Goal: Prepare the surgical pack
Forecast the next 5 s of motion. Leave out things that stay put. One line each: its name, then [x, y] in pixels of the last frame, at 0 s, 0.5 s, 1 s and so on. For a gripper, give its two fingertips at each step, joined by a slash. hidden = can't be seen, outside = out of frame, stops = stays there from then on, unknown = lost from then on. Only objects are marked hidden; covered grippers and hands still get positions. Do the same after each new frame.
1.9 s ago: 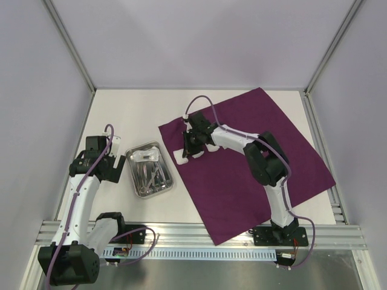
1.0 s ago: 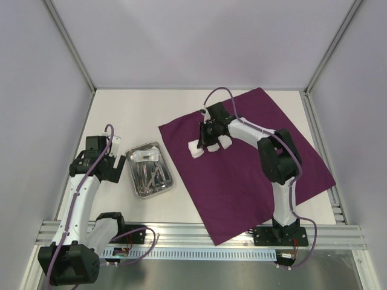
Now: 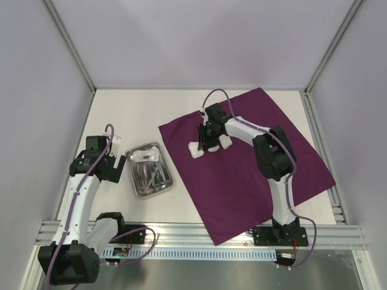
white gauze pad: [196, 149] [194, 147] [198, 145] [208, 143] [210, 144] [209, 144] [208, 141] [210, 137] [220, 142] stops
white gauze pad: [197, 151] [195, 149] [199, 147] [209, 145] [210, 146] [210, 146] [208, 143] [211, 138] [220, 143] stops
white gauze pad: [212, 144] [211, 145] [210, 146] [210, 146] [210, 146] [210, 146] [209, 144] [211, 139] [220, 144] stops
robot's right gripper: [199, 149]/[203, 149] [197, 150]/[197, 150] [203, 136]/[203, 136] [211, 143]/[211, 143] [213, 142]/[217, 143] [212, 144]/[218, 145] [211, 145]/[212, 145] [217, 133]/[217, 133] [225, 142]/[225, 142] [226, 141]/[230, 142] [227, 139]/[235, 140]

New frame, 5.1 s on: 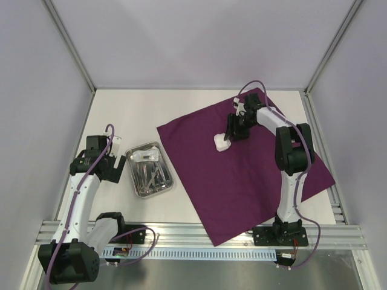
white gauze pad: [222, 142] [221, 140] [219, 135] [194, 136] [143, 162] [145, 166] [146, 166] [147, 166] [147, 166] [147, 166] [145, 170]
white gauze pad: [223, 143] [222, 141] [219, 136] [195, 137] [144, 163] [146, 167] [147, 166] [147, 166] [147, 166] [147, 166] [145, 170]
white gauze pad: [223, 144] [222, 142] [219, 137] [195, 138] [144, 164] [146, 167] [147, 167] [147, 167] [147, 167] [147, 167] [145, 170]
white gauze pad: [223, 142] [222, 141] [220, 137] [195, 138] [144, 164] [146, 167] [147, 167] [147, 167] [147, 167] [147, 167] [145, 170]
robot's right gripper: [226, 139]/[234, 140] [224, 141]/[226, 141] [224, 137]/[224, 137] [196, 132]/[196, 132] [149, 161]/[149, 161] [152, 164]/[152, 164] [151, 160]/[156, 160] [155, 151]/[163, 148] [165, 165]/[171, 161] [166, 164]/[168, 163] [165, 163]/[166, 163]

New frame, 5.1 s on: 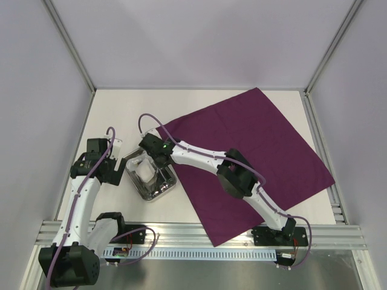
white gauze pad: [145, 171] [157, 165] [174, 160] [198, 155] [224, 154] [232, 155] hidden hidden hidden [242, 161] hidden
white gauze pad: [145, 171] [157, 165] [174, 160] [198, 155] [224, 154] [232, 155] hidden hidden hidden [242, 161] hidden
white gauze pad: [145, 171] [157, 165] [174, 160] [198, 155] [224, 154] [232, 155] hidden hidden hidden [242, 161] hidden
white gauze pad: [145, 171] [157, 165] [174, 160] [198, 155] [224, 154] [232, 155] hidden hidden hidden [242, 161] hidden
steel instrument tray: [149, 173] [161, 167] [178, 162] [201, 158] [225, 157] [233, 159] [235, 160] [237, 161] [237, 159] [236, 153] [236, 153]
robot's right gripper: [165, 163]/[166, 163] [175, 158]/[176, 158] [191, 155]/[192, 155] [216, 154]/[216, 154] [246, 162]/[247, 163] [244, 160]/[252, 161] [222, 184]/[229, 178] [224, 181]/[224, 181] [210, 162]/[211, 162] [205, 154]/[214, 155] [177, 157]/[188, 153]

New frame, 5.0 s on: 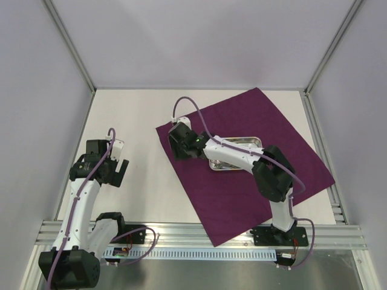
white gauze pad: hidden hidden [232, 160] [231, 160] [230, 160] [230, 160] [230, 160] [218, 158] [203, 154] [199, 159] [196, 166]
white gauze pad: hidden hidden [232, 160] [231, 160] [230, 160] [230, 160] [230, 160] [218, 158] [203, 154] [199, 159] [196, 166]
white gauze pad: hidden hidden [232, 160] [231, 160] [230, 160] [230, 160] [230, 160] [218, 158] [203, 154] [199, 159] [196, 166]
white gauze pad: hidden hidden [232, 160] [231, 160] [230, 160] [230, 160] [230, 160] [218, 158] [203, 154] [199, 159] [196, 166]
steel instrument tray: [236, 153] [235, 154] [230, 155] [227, 155] [227, 155] [227, 155] [226, 155] [215, 153] [199, 150] [195, 155] [193, 162]
purple cloth: [243, 164] [242, 164] [237, 165] [235, 166] [235, 166] [235, 166] [234, 166] [222, 163] [207, 160] stops
robot's left gripper: [96, 174]/[117, 181] [96, 174]/[117, 181] [95, 174]/[117, 181] [95, 170]/[116, 176] [116, 144]/[135, 155] [152, 137]/[165, 148] [159, 142]/[159, 142] [139, 139]/[139, 139] [131, 140]/[131, 140] [125, 136]/[134, 140] [121, 141]/[132, 147]
robot's right gripper: [177, 156]/[189, 152] [176, 164]/[176, 164] [148, 178]/[148, 178] [160, 168]/[168, 163] [251, 151]/[260, 154] [276, 153]/[286, 159] [272, 153]/[280, 157] [247, 154]/[256, 156] [223, 149]/[228, 149] [222, 155]/[223, 155] [219, 167]/[219, 167]

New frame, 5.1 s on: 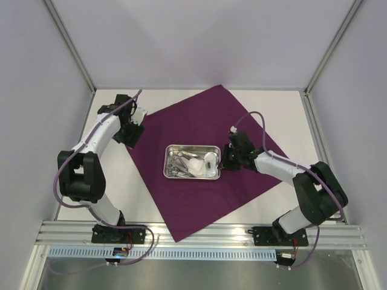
steel instrument tray: [192, 163] [192, 163] [192, 163] [192, 163] [192, 163] [193, 162] [195, 156] [197, 149] stops
purple cloth: [206, 159] [206, 159] [206, 159] [206, 159] [206, 157] [208, 149] [209, 141] [209, 137] stops
robot's left gripper: [120, 142]/[132, 148] [113, 149]/[129, 158] [102, 167]/[121, 177] [102, 171]/[121, 180] [102, 171]/[121, 180] [103, 161]/[121, 170] [120, 146]/[136, 156] [134, 143]/[147, 154] [138, 142]/[151, 152] [145, 144]/[152, 151] [150, 156]/[157, 162]
robot's right gripper: [218, 168]/[219, 168] [209, 170]/[221, 169] [173, 238]/[180, 223] [175, 234]/[177, 228] [179, 222]/[179, 222] [186, 168]/[186, 168] [195, 126]/[195, 126] [199, 119]/[199, 119] [201, 119]/[212, 120] [225, 126]/[226, 126] [227, 165]/[227, 165]

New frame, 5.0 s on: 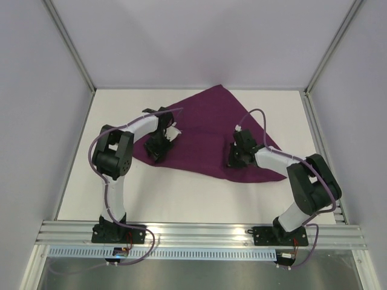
purple cloth: [209, 137] [209, 137] [209, 137] [209, 137] [209, 137] [210, 137] [210, 137] [211, 137] [217, 138] [215, 139] [211, 139]
robot's left gripper: [151, 156]/[157, 162] [147, 151]/[155, 158] [142, 155]/[150, 162] [136, 150]/[147, 156] [122, 144]/[137, 145] [129, 147]/[137, 146] [137, 146]/[137, 146] [137, 133]/[137, 133] [178, 139]/[178, 139] [194, 163]/[194, 163] [201, 155]/[205, 170]
robot's right gripper: [227, 166]/[227, 166] [234, 158]/[234, 158] [236, 166]/[236, 166] [247, 162]/[248, 162] [277, 163]/[287, 172] [275, 168]/[284, 178] [274, 167]/[282, 174] [246, 163]/[253, 167] [219, 161]/[223, 162] [217, 160]/[221, 161] [220, 148]/[228, 150]

